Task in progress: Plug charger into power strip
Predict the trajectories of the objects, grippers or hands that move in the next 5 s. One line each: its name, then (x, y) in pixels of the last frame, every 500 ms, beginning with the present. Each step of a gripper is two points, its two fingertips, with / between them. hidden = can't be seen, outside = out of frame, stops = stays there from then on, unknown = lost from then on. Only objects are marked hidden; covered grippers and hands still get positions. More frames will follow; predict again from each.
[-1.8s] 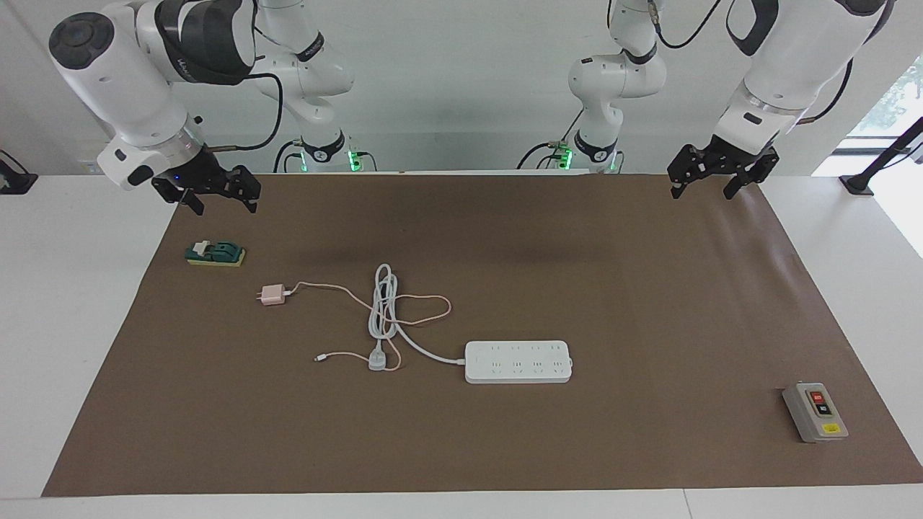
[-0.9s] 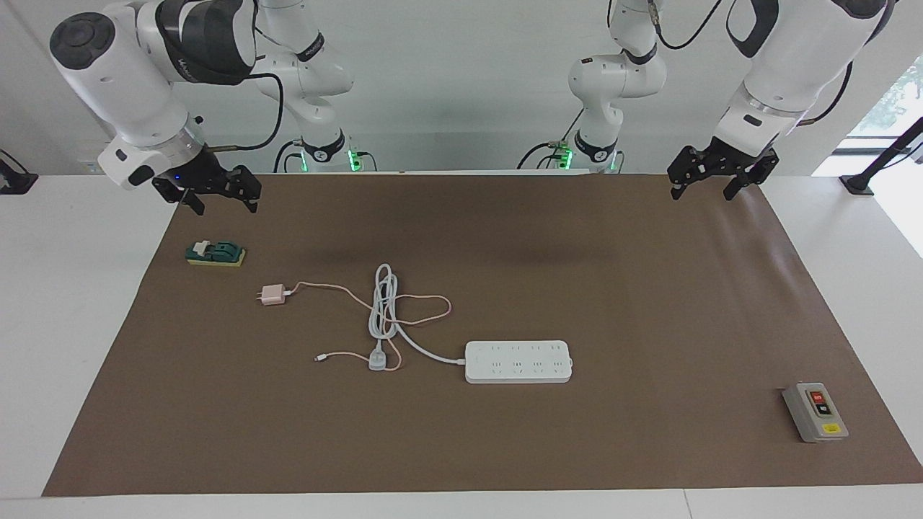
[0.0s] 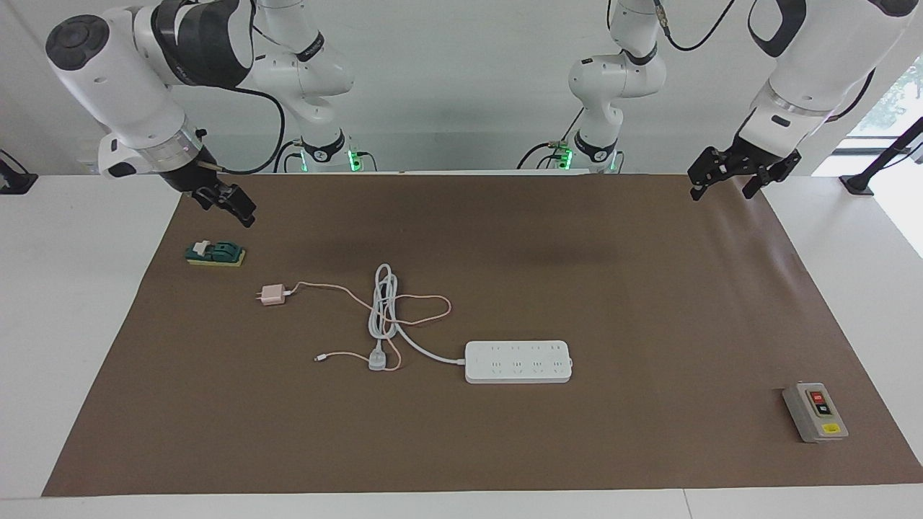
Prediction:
pink charger with cable: (273, 294) (273, 294) (273, 294) (273, 294) (273, 294) (273, 294) (273, 294) (273, 293) (277, 290) (297, 281) (349, 269)
robot's left gripper: (697, 194)/(745, 192) (671, 201)/(718, 204) (604, 189)/(634, 208) (569, 229)/(583, 253) (554, 243)/(560, 265) (558, 240)/(555, 262) (542, 249)/(535, 270) (518, 251)/(512, 273) (501, 254)/(496, 277) stops
robot's right gripper: (209, 206)/(248, 222) (232, 205)/(249, 236) (242, 231)/(245, 268) (232, 239)/(228, 275) (252, 249)/(253, 283) (263, 264)/(263, 296) (263, 271)/(260, 303) (268, 274)/(266, 305) (271, 283)/(271, 300) (284, 277)/(284, 295) (346, 257)/(345, 276)

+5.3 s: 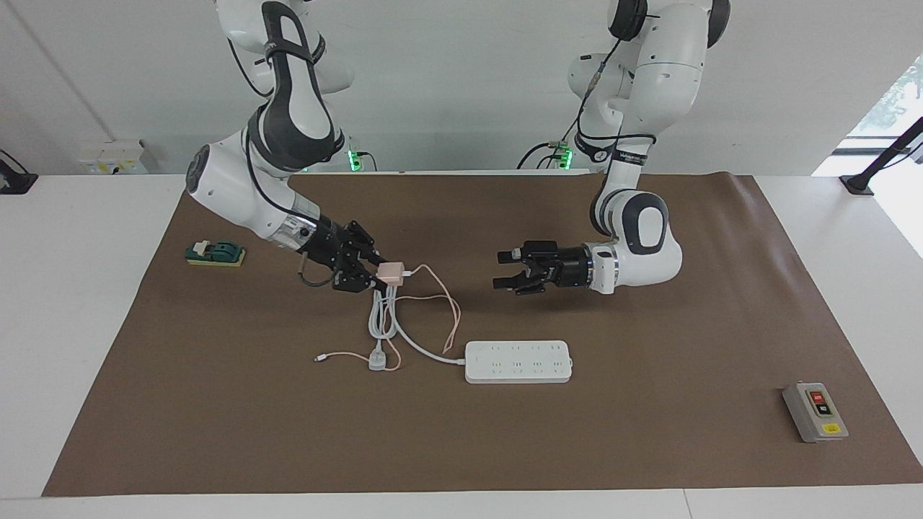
pink charger with cable: (389, 272) (431, 281) (458, 289) (477, 290) (498, 288) (497, 288) (496, 287) (498, 287) (506, 289) (555, 281) (630, 248)
robot's left gripper: (502, 259)/(497, 284) (503, 264)/(499, 287) (504, 270)/(501, 293) (500, 273)/(498, 296) (501, 274)/(500, 297) (506, 277)/(505, 300) (500, 282)/(500, 296) (500, 286)/(500, 294) (503, 286)/(502, 294) (551, 294)/(553, 302) (645, 237)/(651, 243)
robot's right gripper: (383, 267)/(381, 286) (431, 275)/(431, 295) (454, 285)/(455, 304) (485, 278)/(486, 297) (487, 278)/(488, 297) (487, 278)/(488, 298) (486, 278)/(487, 298) (488, 278)/(489, 298) (480, 269)/(482, 307) (455, 265)/(461, 303) (360, 248)/(382, 280)

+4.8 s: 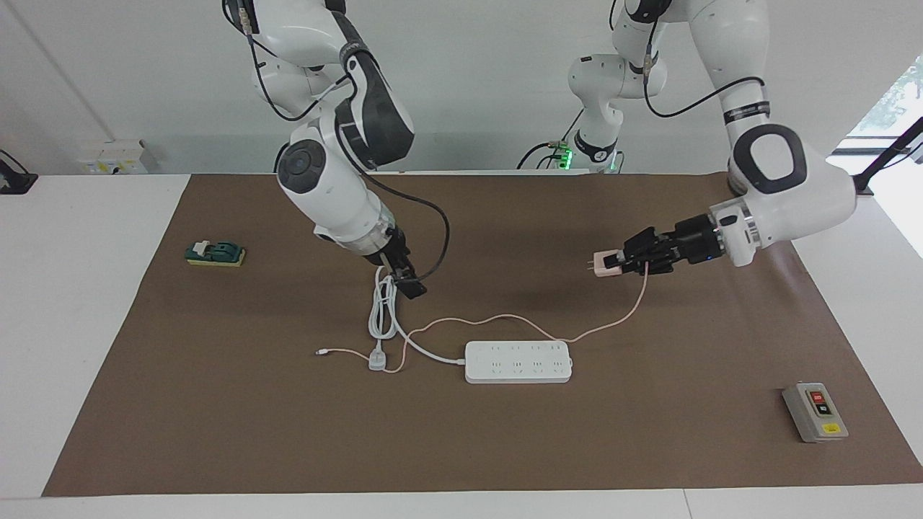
pink charger with cable: (607, 264) (666, 222) (679, 199) (683, 203) (666, 201) (650, 212) (631, 261) (610, 298) (578, 334) (564, 337) (562, 339)
robot's left gripper: (612, 261)/(617, 267) (677, 216)/(686, 220) (679, 202)/(691, 203) (687, 207)/(699, 204) (652, 201)/(663, 194) (659, 217)/(663, 206) (637, 282)/(636, 268) (606, 325)/(601, 312) (588, 343)/(582, 330) (571, 341)/(565, 328) (573, 343)/(568, 331)
robot's right gripper: (402, 255)/(418, 290) (296, 239)/(328, 263) (239, 207)/(283, 221) (226, 206)/(273, 215) (207, 211)/(256, 217) (189, 198)/(239, 203) stops

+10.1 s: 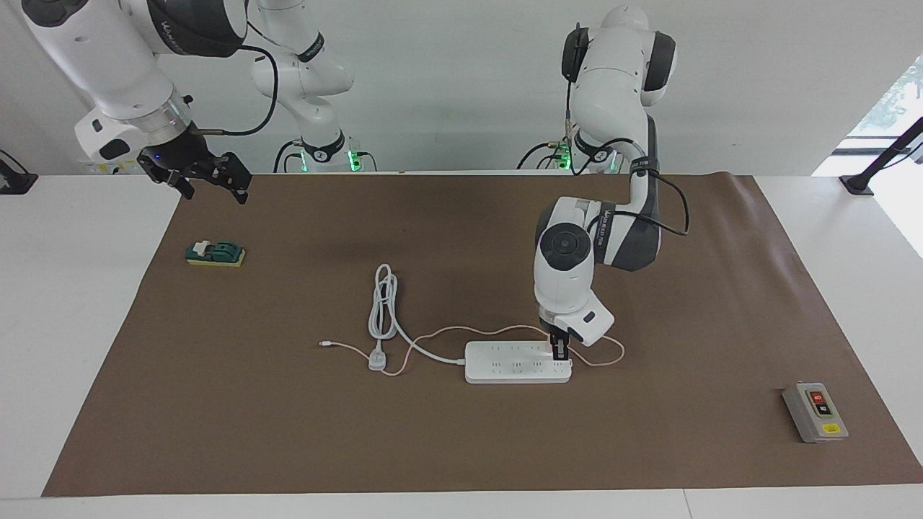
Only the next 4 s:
robot's left gripper: (558, 350)/(558, 328) (613, 318)/(613, 279) (699, 278)/(717, 247) (788, 232)/(811, 207) (769, 203)/(807, 189) (714, 201)/(759, 193) (694, 192)/(742, 189) (684, 186)/(732, 185) (680, 184)/(726, 178)

